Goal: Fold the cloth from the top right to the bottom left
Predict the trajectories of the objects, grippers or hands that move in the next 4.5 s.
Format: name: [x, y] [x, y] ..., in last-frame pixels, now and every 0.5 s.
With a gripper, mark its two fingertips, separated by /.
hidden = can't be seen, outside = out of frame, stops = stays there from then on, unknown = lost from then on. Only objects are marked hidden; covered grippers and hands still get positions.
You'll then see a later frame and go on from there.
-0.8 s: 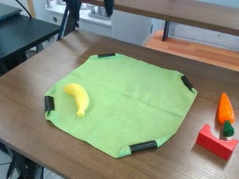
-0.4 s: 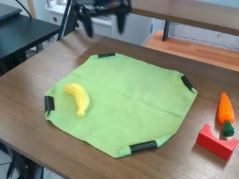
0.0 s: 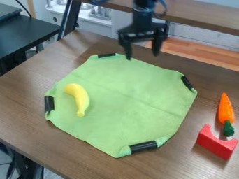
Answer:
green cloth: [120, 102] [120, 102] [120, 102] [120, 102] [120, 101] [120, 101] [118, 101] [105, 102] [93, 99] [86, 104]
yellow toy banana: [80, 98] [80, 98] [80, 98] [80, 98] [81, 98] [83, 97] [84, 97] [84, 97] hidden hidden
black robot gripper: [129, 60]/[155, 56] [150, 67]/[175, 64] [171, 74]/[195, 72] [177, 82]/[197, 80] [177, 87]/[188, 87] [169, 76]/[175, 77] [152, 59]/[158, 60] [102, 60]/[107, 61] [69, 61]/[74, 61] [48, 64]/[58, 63]

